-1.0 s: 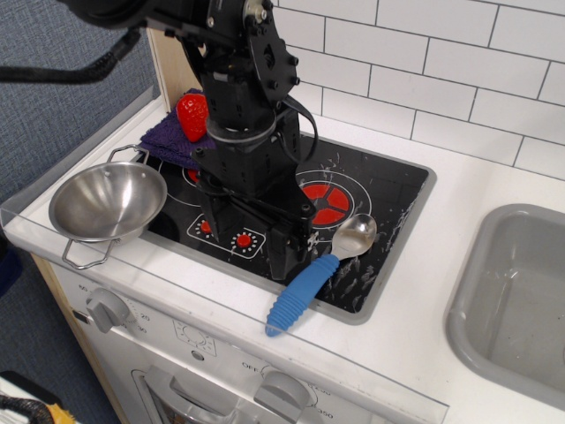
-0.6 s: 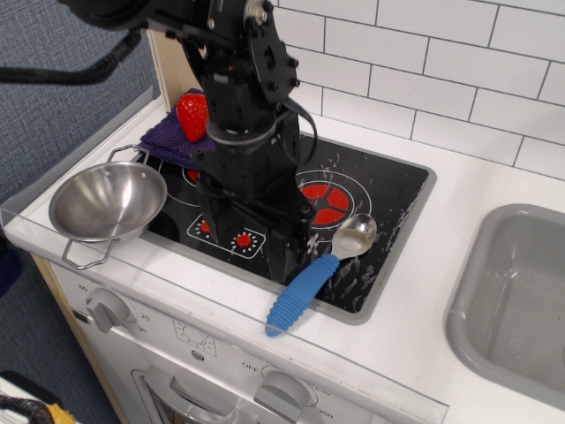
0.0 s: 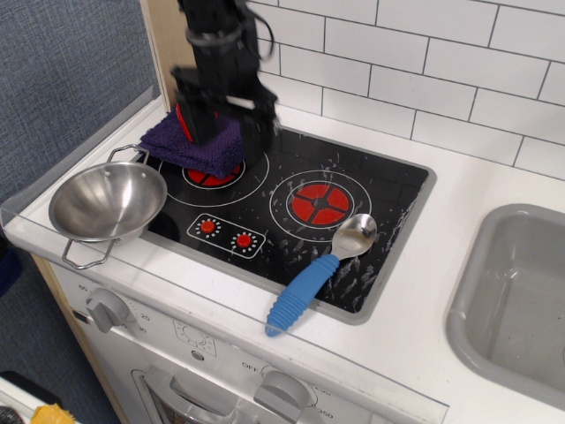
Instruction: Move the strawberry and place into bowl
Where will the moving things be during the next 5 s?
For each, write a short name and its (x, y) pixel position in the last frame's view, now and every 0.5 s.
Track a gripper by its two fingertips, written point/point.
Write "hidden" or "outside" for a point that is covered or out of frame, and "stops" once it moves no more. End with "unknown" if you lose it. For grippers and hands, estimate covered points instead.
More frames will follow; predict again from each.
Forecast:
red strawberry: (196, 116) (196, 116) (196, 116) (202, 116) (200, 108) (174, 154) (140, 206) (124, 213) (95, 210) (106, 210) (110, 208)
black robot gripper: (201, 141)/(255, 162) (168, 88)/(220, 103) (162, 96)/(211, 108) (181, 107)/(224, 117) (182, 101)/(224, 110) (158, 145)/(201, 161) (125, 193)/(169, 211) (102, 198)/(152, 217) (110, 175)/(162, 197) (127, 170)/(178, 193) (128, 170)/(179, 193)

